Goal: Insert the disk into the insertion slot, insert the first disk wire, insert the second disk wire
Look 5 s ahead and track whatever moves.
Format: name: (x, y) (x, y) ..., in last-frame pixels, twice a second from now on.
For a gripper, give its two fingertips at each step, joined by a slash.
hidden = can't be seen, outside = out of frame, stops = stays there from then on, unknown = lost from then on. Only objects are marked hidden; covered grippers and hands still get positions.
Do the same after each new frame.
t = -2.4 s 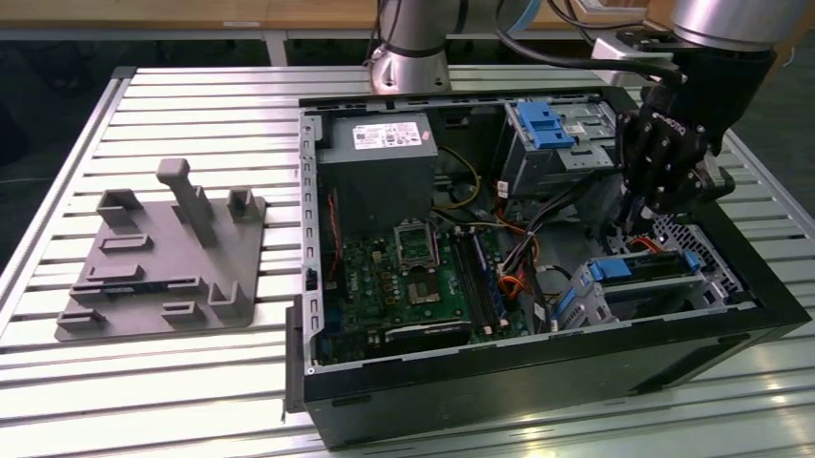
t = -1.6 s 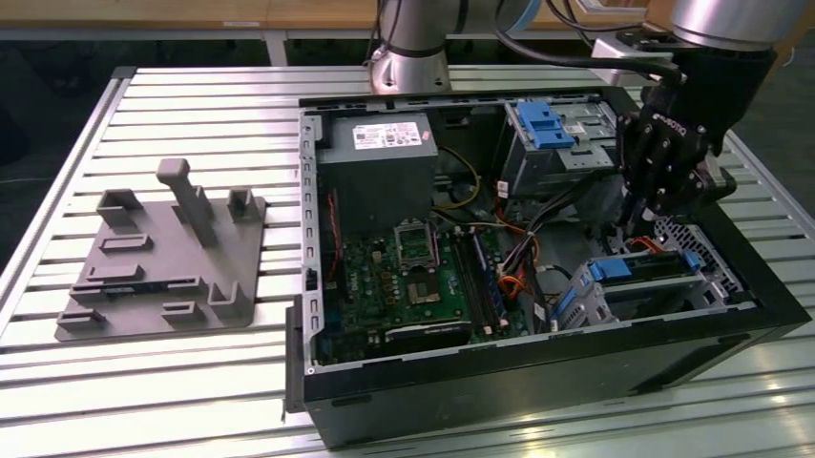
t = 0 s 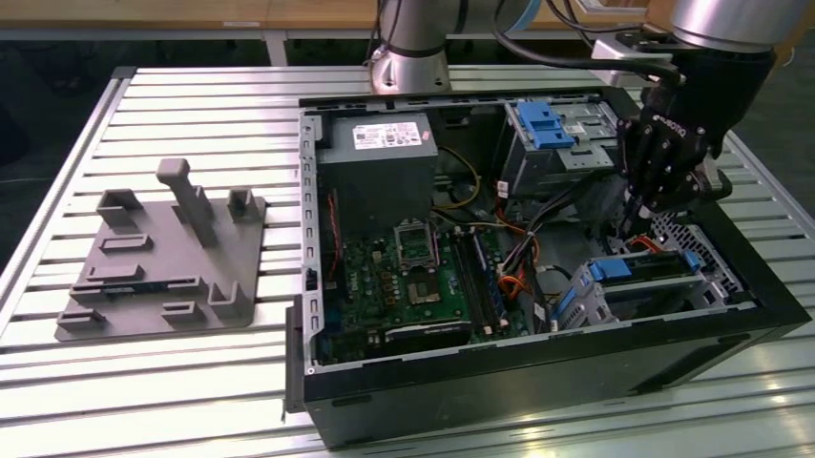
gripper: (631, 230)/(633, 232) (631, 230)/(633, 232) (631, 230)/(633, 233) (634, 231)/(637, 234) (641, 232)/(643, 235) (643, 232)/(646, 235) (646, 233)/(648, 236) (651, 238)/(653, 241) (656, 242)/(658, 245) stops

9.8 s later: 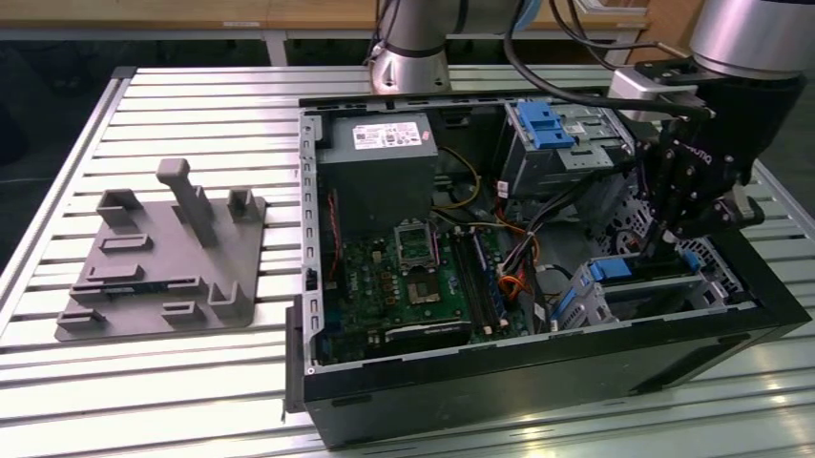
gripper: (654, 252)/(657, 255) (653, 251)/(657, 256) (652, 240)/(667, 257) (651, 233)/(670, 254) (649, 224)/(668, 244) (652, 215)/(672, 235) (646, 212)/(665, 232) (640, 209)/(658, 228) stops

